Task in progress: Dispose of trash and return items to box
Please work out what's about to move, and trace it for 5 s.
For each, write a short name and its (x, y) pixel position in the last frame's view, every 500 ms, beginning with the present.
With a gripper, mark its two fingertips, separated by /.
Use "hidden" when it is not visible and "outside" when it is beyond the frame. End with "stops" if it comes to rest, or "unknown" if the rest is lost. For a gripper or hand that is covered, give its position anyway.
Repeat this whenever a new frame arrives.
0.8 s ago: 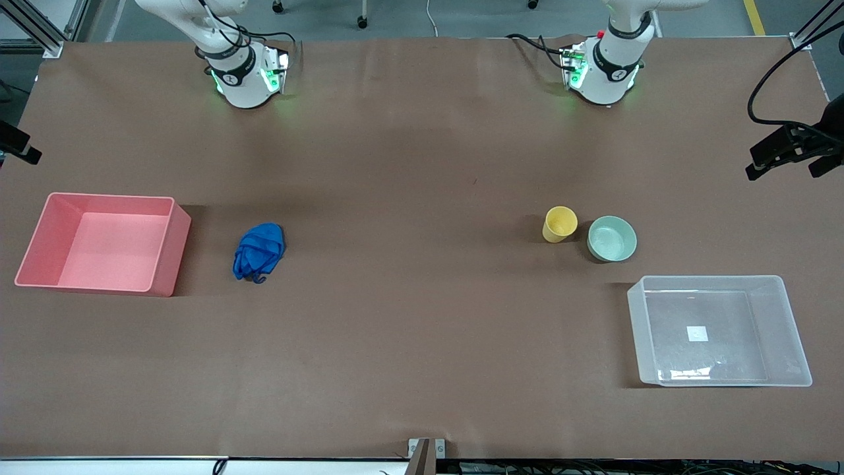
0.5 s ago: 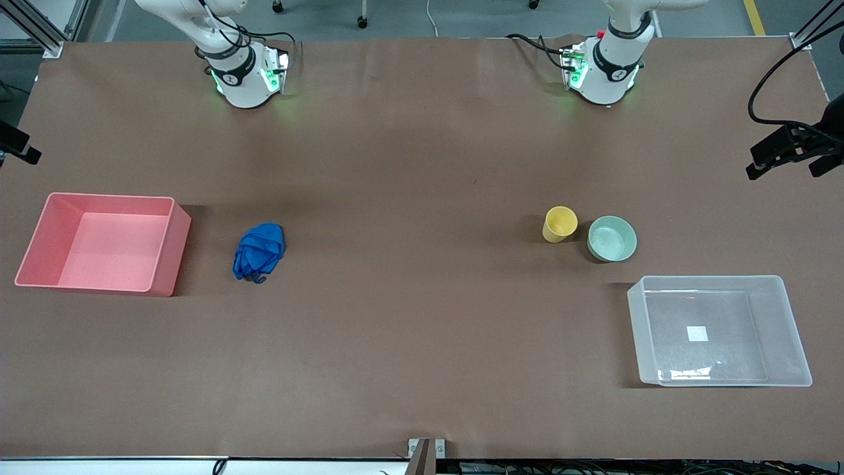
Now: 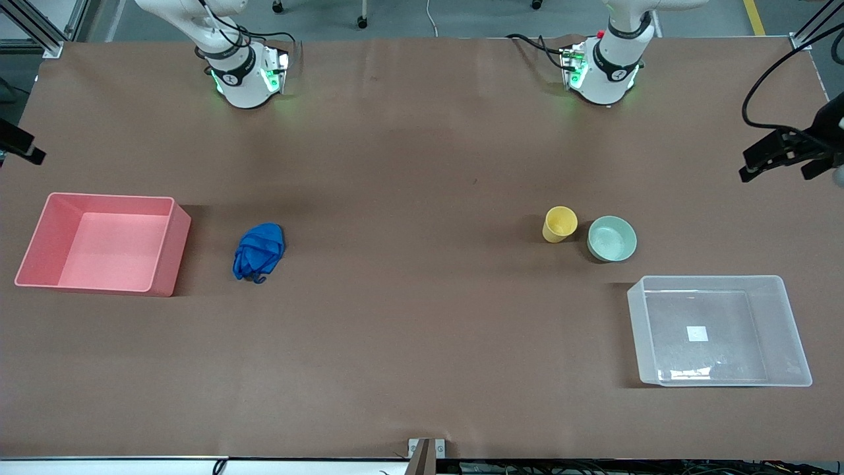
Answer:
crumpled blue cloth: (259, 252) (259, 252) (259, 252) (259, 252) (254, 254) (244, 250) (182, 231) (119, 221) (118, 231) (132, 238) (136, 240)
green bowl: (612, 239) (612, 239) (612, 239) (612, 239) (610, 241) (624, 235) (658, 265) (681, 310) (682, 325) stops
robot's left gripper: (744, 178)/(801, 175) (676, 214)/(723, 214) (624, 231)/(661, 231) (607, 244)/(639, 244) (615, 247)/(628, 247) (636, 236)/(638, 236) (680, 265)/(682, 265) (708, 323)/(710, 323) (700, 331)/(702, 331) (716, 335)/(736, 338) (681, 287)/(719, 294)
robot's right gripper: outside/(41, 159) (126, 213)/(172, 215) (203, 242)/(240, 242) (254, 252)/(287, 252) (245, 258)/(268, 256) (246, 257)/(255, 257) (195, 236)/(205, 237) (93, 225)/(102, 225) (119, 237)/(129, 237) (89, 242)/(119, 242) (54, 205)/(100, 214)

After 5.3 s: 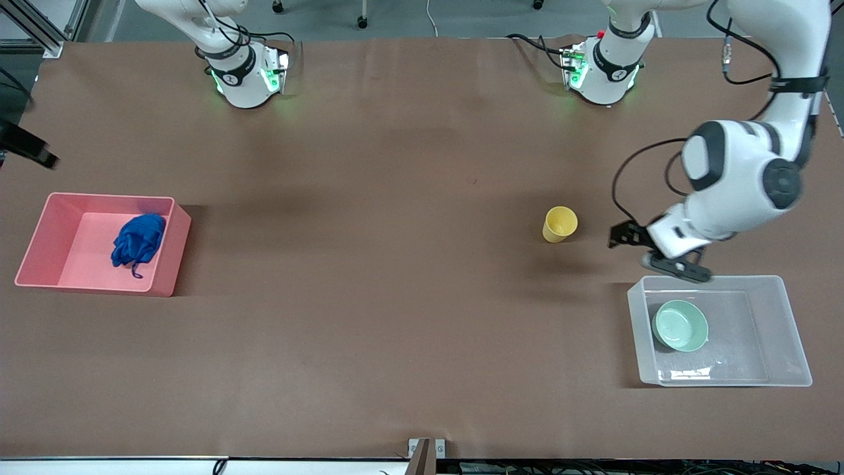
yellow cup: (559, 224) (559, 224) (568, 229) (616, 253) (665, 278) (697, 308) (693, 327) (682, 330) stops
robot's left gripper: (611, 246)/(647, 257) (565, 227)/(598, 238) (559, 225)/(572, 230) (570, 234)/(571, 234) (653, 272)/(654, 272) (719, 316)/(720, 317) (696, 333)/(699, 333) (709, 341)/(734, 343) (758, 288)/(814, 292) (777, 185)/(840, 191) (775, 167)/(836, 167)
robot's right gripper: (3, 152)/(54, 164) outside/(43, 154) outside/(49, 155) outside/(42, 153) outside/(43, 152) outside/(43, 152) outside/(43, 152) outside/(44, 153) outside/(50, 158) outside/(40, 150) outside/(39, 151)

